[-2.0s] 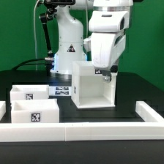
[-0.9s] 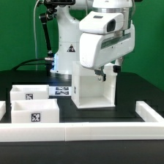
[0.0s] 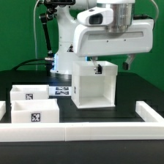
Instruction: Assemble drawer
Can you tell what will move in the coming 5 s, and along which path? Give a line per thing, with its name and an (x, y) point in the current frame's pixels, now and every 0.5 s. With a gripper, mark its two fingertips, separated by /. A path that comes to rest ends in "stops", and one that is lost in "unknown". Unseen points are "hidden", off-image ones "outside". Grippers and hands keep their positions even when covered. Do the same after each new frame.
white drawer housing: (94, 85) (94, 85) (94, 85) (94, 85) (94, 85) (94, 85) (94, 85) (93, 85) (95, 88) (96, 93) (101, 97)
gripper: (101, 70)/(124, 68) (100, 52)/(123, 51) (100, 56)/(121, 54) (99, 63)/(121, 61) (101, 69)/(121, 67) (100, 70)/(120, 68) (108, 69)/(111, 69) (109, 69)/(110, 69) (112, 72)/(114, 71) (112, 76)/(114, 76) (121, 81)/(122, 81)

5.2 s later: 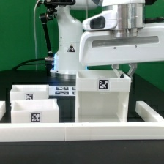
white drawer housing: (103, 98) (102, 98) (106, 97) (113, 96) (120, 96) (126, 97) (131, 100) (132, 101) stops
gripper: (124, 82)/(126, 82) (125, 82)/(127, 82) (131, 83)/(133, 83) (133, 83)/(135, 83) (135, 83)/(136, 83) (136, 85)/(137, 85) (140, 88)/(140, 88) (141, 88)/(142, 89) (138, 87)/(147, 91) (139, 71)/(159, 74) (135, 68)/(161, 68)

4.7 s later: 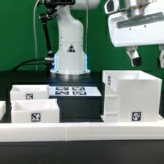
gripper: (139, 66)/(161, 66) (123, 68)/(153, 68) (113, 68)/(144, 65) (79, 69)/(107, 65) (54, 81)/(81, 76) (51, 86)/(78, 82) (42, 100)/(68, 96) (40, 113)/(66, 109) (40, 116)/(65, 112) (52, 114)/(55, 114) (52, 114)/(54, 114)

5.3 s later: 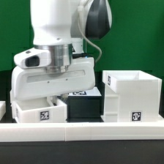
white drawer with knob: (40, 111) (42, 108) (50, 110) (58, 111) (66, 112) (74, 113) (80, 113) (83, 113) (86, 114) (89, 115) (91, 115)
gripper: (57, 110)/(58, 110) (56, 108)/(58, 108) (57, 108)/(58, 107) (56, 109)/(56, 108) (55, 110)/(55, 109) (64, 111)/(64, 110) (66, 112)/(66, 112) (71, 112)/(71, 112) (73, 113)/(73, 113) (79, 114)/(78, 113) (79, 114)/(79, 113)

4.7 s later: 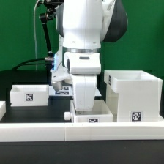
white drawer with knob: (90, 115) (91, 115) (91, 115) (91, 115) (91, 115) (91, 116) (91, 114) (91, 114) (93, 112) (95, 113) (97, 114)
gripper: (79, 114)/(79, 113) (80, 114)/(80, 113) (80, 115)/(80, 114) (80, 115)/(80, 115) (79, 115)/(79, 115) (78, 115)/(78, 115) (78, 113)/(78, 113) (78, 113)/(78, 113) (82, 111)/(82, 110) (83, 111)/(83, 110) (84, 113)/(84, 112)

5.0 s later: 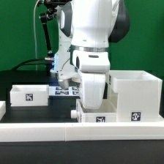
white drawer with knob: (97, 114) (100, 114) (103, 114) (104, 114) (104, 114) (104, 114) (104, 114) (104, 114) (104, 114) (106, 114) (108, 114)
gripper: (84, 113)/(84, 112) (87, 113)/(87, 112) (91, 113)/(91, 113) (91, 116)/(88, 110) (92, 107)/(88, 99) (68, 100)/(66, 92) (55, 105)/(53, 96) (61, 116)/(57, 105) (65, 117)/(61, 107) (71, 120)/(66, 109) (87, 121)/(82, 110)

